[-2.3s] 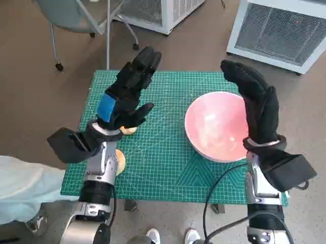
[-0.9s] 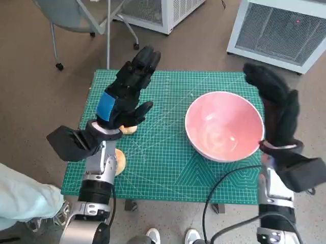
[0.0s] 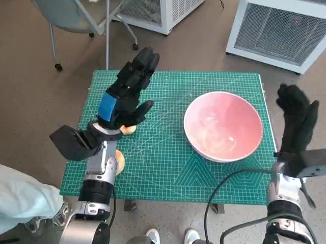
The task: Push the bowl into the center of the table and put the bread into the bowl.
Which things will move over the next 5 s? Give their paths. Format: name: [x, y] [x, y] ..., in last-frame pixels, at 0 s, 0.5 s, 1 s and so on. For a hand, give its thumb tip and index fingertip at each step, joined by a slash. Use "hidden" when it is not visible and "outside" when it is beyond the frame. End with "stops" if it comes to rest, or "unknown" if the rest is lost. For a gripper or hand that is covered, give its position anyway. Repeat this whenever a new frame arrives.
pink bowl: [224, 127] [224, 127] [215, 123] [204, 121] [193, 119] [184, 118] stops
left: [152, 102]/[156, 54] [152, 102]/[156, 54] [148, 103]/[152, 54] [143, 104]/[145, 56] [138, 104]/[138, 57] [136, 105]/[135, 58] [136, 104]/[134, 58] [145, 106]/[145, 60] [151, 106]/[153, 58] [159, 111]/[163, 59] [162, 114]/[167, 59]
right: [317, 102]/[291, 87] [299, 101]/[276, 92] [289, 95]/[266, 87] [278, 88]/[254, 81] [266, 81]/[241, 74] [254, 77]/[230, 72] [262, 71]/[236, 65] [273, 59]/[241, 47] [279, 84]/[236, 61] [273, 88]/[228, 64] [267, 88]/[221, 66]

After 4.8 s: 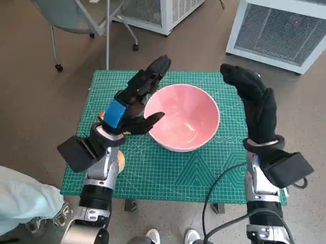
oblong ridged bread loaf: [119, 123] [119, 123] [119, 123] [119, 123] [119, 123] [119, 123] [119, 123] [119, 123] [119, 123] [120, 121] [123, 112]
left: [163, 114]/[168, 59] [161, 114]/[165, 59] [160, 114]/[161, 59] [157, 116]/[157, 61] [153, 118]/[153, 64] [149, 120]/[149, 67] [122, 120]/[124, 72] [118, 127]/[125, 91] [118, 131]/[130, 101] [119, 133]/[135, 108] [122, 126]/[139, 100]
right: [270, 89]/[223, 67] [263, 85]/[217, 65] [255, 81]/[211, 64] [251, 78]/[207, 63] [250, 76]/[206, 62] [249, 74]/[204, 61] [251, 74]/[205, 60] [251, 75]/[206, 61] [251, 76]/[206, 62] stops

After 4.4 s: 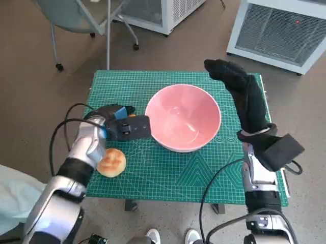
oblong ridged bread loaf: [119, 123] [122, 114] [126, 105] [139, 105] [160, 111] [181, 117] [179, 120] [179, 127] [180, 131] stops
left: [119, 134]/[134, 109] [122, 127]/[138, 101] [125, 120]/[142, 94] [138, 120]/[156, 95] [158, 125]/[179, 101] [178, 130]/[201, 108] [172, 132]/[196, 108] [158, 135]/[191, 99] [113, 136]/[142, 84] [93, 155]/[120, 108] [98, 169]/[126, 127]
right: [252, 77]/[207, 63] [251, 78]/[206, 63] [251, 78]/[206, 64] [254, 80]/[208, 65] [259, 82]/[213, 66] [264, 84]/[218, 68] [266, 85]/[220, 67] [267, 85]/[220, 68] [259, 87]/[214, 71] [257, 85]/[213, 70] [254, 83]/[210, 69]

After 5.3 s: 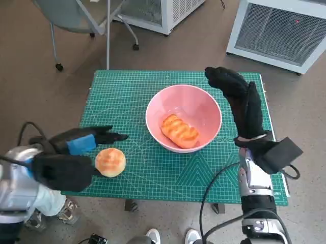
round bread bun: [111, 162] [111, 162] [108, 161] [109, 129] [130, 102] [174, 95] [192, 103] [188, 108] [186, 110] stops
left: [103, 175]/[127, 137] [104, 174]/[130, 148] [104, 173]/[124, 154] [108, 143]/[125, 121] [130, 117]/[146, 94] [172, 109]/[190, 87] [189, 116]/[211, 94] [186, 121]/[209, 93] [183, 120]/[204, 80] [177, 112]/[189, 67] [170, 105]/[173, 53]
right: [252, 83]/[208, 70] [253, 83]/[209, 69] [255, 82]/[210, 68] [257, 82]/[212, 68] [260, 83]/[214, 68] [264, 85]/[217, 68] [271, 87]/[223, 69] [275, 87]/[226, 68] [276, 86]/[226, 66] [277, 83]/[225, 62] [277, 80]/[224, 58]

